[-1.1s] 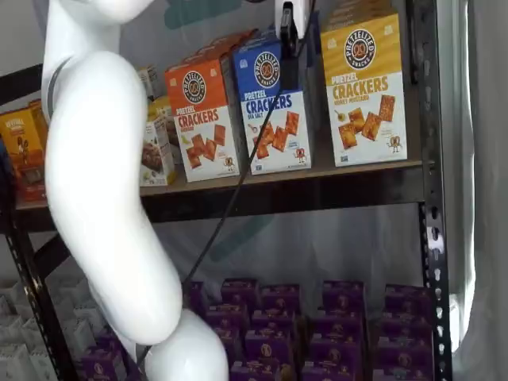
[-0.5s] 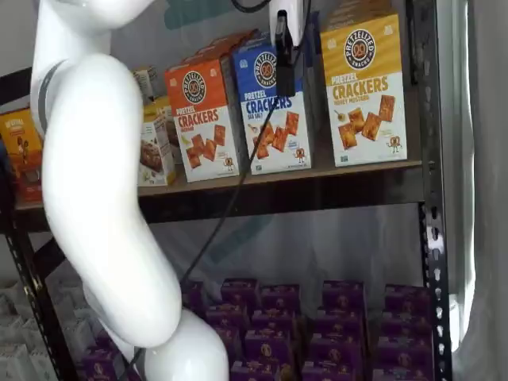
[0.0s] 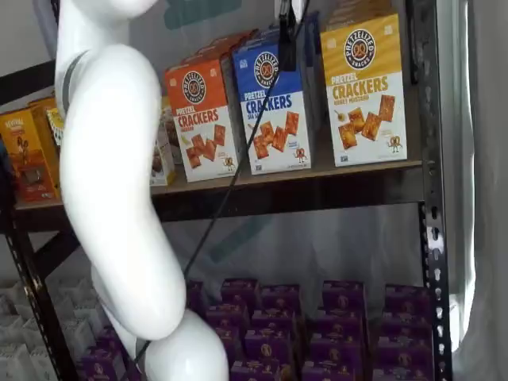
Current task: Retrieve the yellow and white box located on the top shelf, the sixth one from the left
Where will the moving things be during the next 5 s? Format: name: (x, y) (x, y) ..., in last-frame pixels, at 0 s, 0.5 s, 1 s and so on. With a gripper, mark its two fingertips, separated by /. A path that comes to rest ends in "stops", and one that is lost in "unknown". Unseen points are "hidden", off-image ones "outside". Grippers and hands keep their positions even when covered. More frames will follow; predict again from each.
gripper: (287, 67)/(296, 45) (288, 53)/(297, 32) (297, 46)/(305, 25) (305, 42)/(313, 20) (319, 40)/(326, 15) (336, 46)/(340, 22) (341, 45)/(344, 26) (345, 48)/(348, 30) (346, 51)/(348, 35) (345, 54)/(347, 41) (344, 55)/(346, 43)

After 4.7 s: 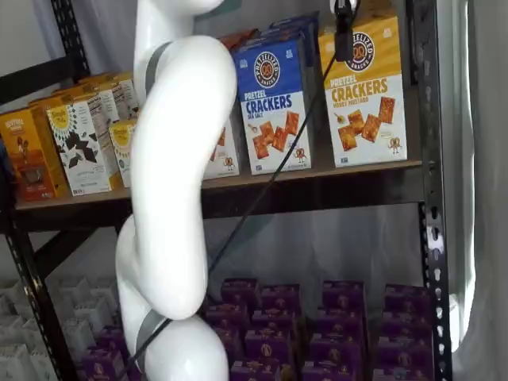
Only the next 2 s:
yellow and white pretzel crackers box: (364, 92) (362, 92) (356, 93) (349, 97) (339, 112)
gripper: (345, 55)/(347, 43) (343, 54)/(345, 42) (339, 52)/(341, 41) (325, 56)/(328, 44) (312, 75)/(317, 62)

